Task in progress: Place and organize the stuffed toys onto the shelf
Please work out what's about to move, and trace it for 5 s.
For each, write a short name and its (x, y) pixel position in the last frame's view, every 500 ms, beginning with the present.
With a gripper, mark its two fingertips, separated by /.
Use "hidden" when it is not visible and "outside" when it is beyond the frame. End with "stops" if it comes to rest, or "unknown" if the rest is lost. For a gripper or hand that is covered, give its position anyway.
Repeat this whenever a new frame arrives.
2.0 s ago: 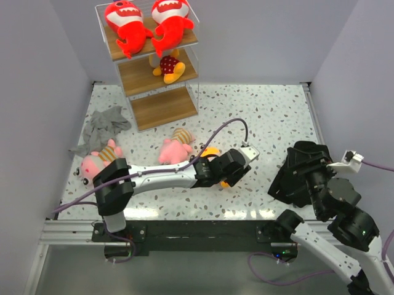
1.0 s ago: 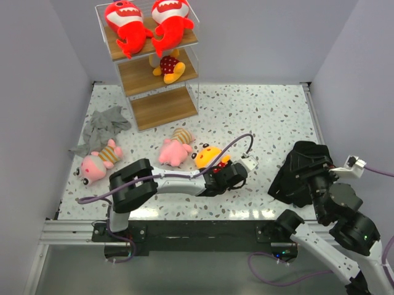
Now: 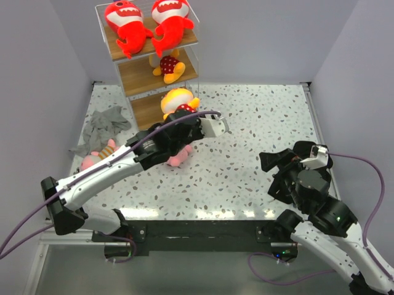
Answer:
yellow plush in red dotted shirt: (181, 107) (167, 95) (155, 85) (148, 79) (140, 73) (138, 70) (138, 69) (138, 71) stops
pink plush in striped shirt: (175, 148) (175, 148) (175, 148) (175, 148) (175, 148) (175, 148) (175, 148) (175, 148) (175, 148) (176, 149) (193, 149)
robot's left gripper: (193, 119)/(193, 119) (176, 107)/(176, 107) (162, 101)/(162, 101) (157, 95)/(157, 95) (150, 86)/(150, 86) (149, 80)/(150, 84) (146, 75)/(148, 81) (159, 81)/(167, 95) (161, 131)/(174, 137) (166, 156)/(174, 158) (186, 160)/(186, 161)
robot's right gripper: (261, 153)/(278, 162) (259, 153)/(276, 161) (262, 153)/(277, 162) (263, 155)/(278, 163) (259, 157)/(276, 164) (259, 154)/(275, 162) (257, 154)/(274, 161) (252, 156)/(268, 163) (250, 161)/(267, 167) (243, 166)/(261, 169) (217, 161)/(236, 158)

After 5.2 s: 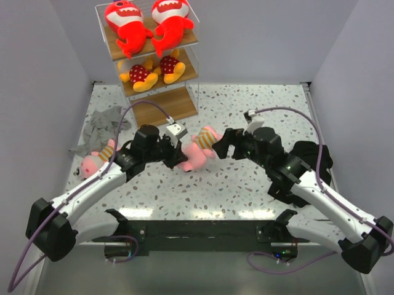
pink plush in striped shirt: (199, 149) (201, 151) (203, 148) (194, 136) (177, 115) (173, 98) (171, 103) (170, 103) (171, 102) stops
robot's left gripper: (187, 158)/(187, 158) (188, 160)/(188, 160) (182, 148)/(189, 162) (148, 127)/(169, 136) (114, 127)/(139, 127) (112, 128)/(137, 127) (112, 128)/(137, 127) (111, 128)/(137, 127) (111, 128)/(136, 127) (111, 128)/(136, 127) (109, 136)/(133, 128)
robot's right gripper: (214, 145)/(233, 143) (214, 141)/(227, 140) (217, 137)/(219, 136) (199, 129)/(200, 127) (181, 120)/(181, 118) (173, 98)/(173, 96) (176, 120)/(175, 114) (177, 123)/(176, 114) (178, 111)/(178, 111) (183, 106)/(183, 106) (184, 115)/(188, 106)

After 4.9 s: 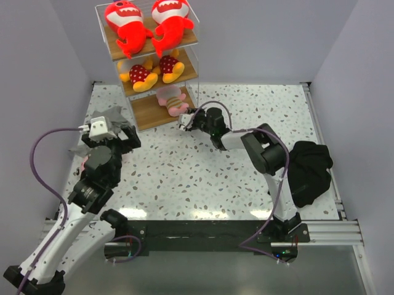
pink plush in striped shirt: (99, 162) (99, 162) (99, 162) (104, 163) (120, 161) (153, 162) (175, 166) (177, 167) (174, 166) (174, 163) (166, 140)
robot's left gripper: (109, 131)/(133, 126) (107, 144)/(126, 132) (101, 150)/(116, 140) (112, 147)/(122, 143) (126, 151)/(126, 151) (163, 155)/(163, 155) (184, 166)/(188, 170) (188, 167)/(194, 176) (184, 170)/(190, 179) (186, 175)/(186, 175) (173, 149)/(173, 149)
robot's right gripper: (184, 116)/(186, 107) (178, 129)/(184, 122) (192, 148)/(198, 142) (196, 151)/(203, 144) (197, 151)/(204, 144) (202, 150)/(209, 142) (221, 145)/(232, 138) (227, 142)/(240, 136) (232, 141)/(244, 136) stops

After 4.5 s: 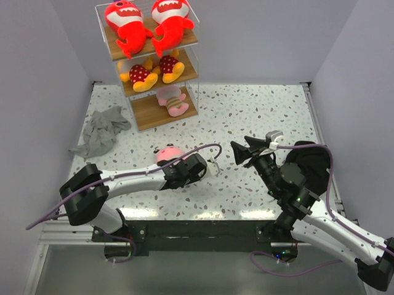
pink plush in striped shirt: (174, 163) (165, 138) (158, 121) (155, 110) (152, 109) stops
robot's left gripper: (186, 173)/(186, 173) (172, 147)/(172, 147) (163, 131)/(163, 131) (161, 121)/(161, 122) (158, 120)/(158, 120) (156, 115)/(156, 119) (155, 110)/(156, 118) (169, 106)/(175, 122) (174, 114)/(189, 136) (170, 130)/(186, 150) (169, 130)/(185, 149)
robot's right gripper: (232, 141)/(244, 136) (232, 141)/(244, 136) (231, 141)/(244, 136) (230, 141)/(243, 136) (230, 141)/(243, 136) (230, 141)/(243, 137) (230, 141)/(243, 137) (229, 142)/(242, 138) (231, 150)/(252, 145) (226, 148)/(248, 144) (231, 144)/(253, 140)

